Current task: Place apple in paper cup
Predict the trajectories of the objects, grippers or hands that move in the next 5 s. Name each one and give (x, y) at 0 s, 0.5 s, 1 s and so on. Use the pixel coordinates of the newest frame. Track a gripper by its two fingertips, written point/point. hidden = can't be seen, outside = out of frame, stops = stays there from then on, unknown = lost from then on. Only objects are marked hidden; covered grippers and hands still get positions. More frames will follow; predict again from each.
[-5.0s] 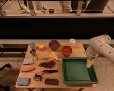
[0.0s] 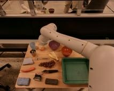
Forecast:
robot's right gripper: (40, 50)/(38, 45) (37, 46)/(37, 46) (38, 47)/(37, 44) (41, 50)/(37, 42) (42, 51)/(37, 41) (42, 51)/(37, 41) (42, 50)/(37, 42) (41, 51)/(37, 43) (41, 52)/(37, 44) (42, 53)/(38, 45) (41, 53)/(38, 45)

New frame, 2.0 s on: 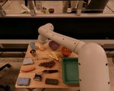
robot's right gripper: (42, 51)/(37, 41) (42, 51)/(37, 41) (42, 50)/(37, 42) (41, 51)/(37, 43) (41, 52)/(37, 44) (42, 53)/(38, 45) (41, 53)/(38, 45) (41, 52)/(37, 44) (43, 51)/(39, 44) (42, 52)/(39, 45) (42, 52)/(39, 45)

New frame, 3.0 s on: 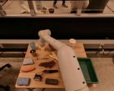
robot's right gripper: (41, 53)/(38, 45) (41, 52)/(37, 44) (43, 51)/(39, 44) (42, 52)/(39, 45) (42, 52)/(39, 45) (41, 51)/(39, 47) (41, 51)/(40, 47) (41, 50)/(40, 48) (41, 52)/(39, 46) stops

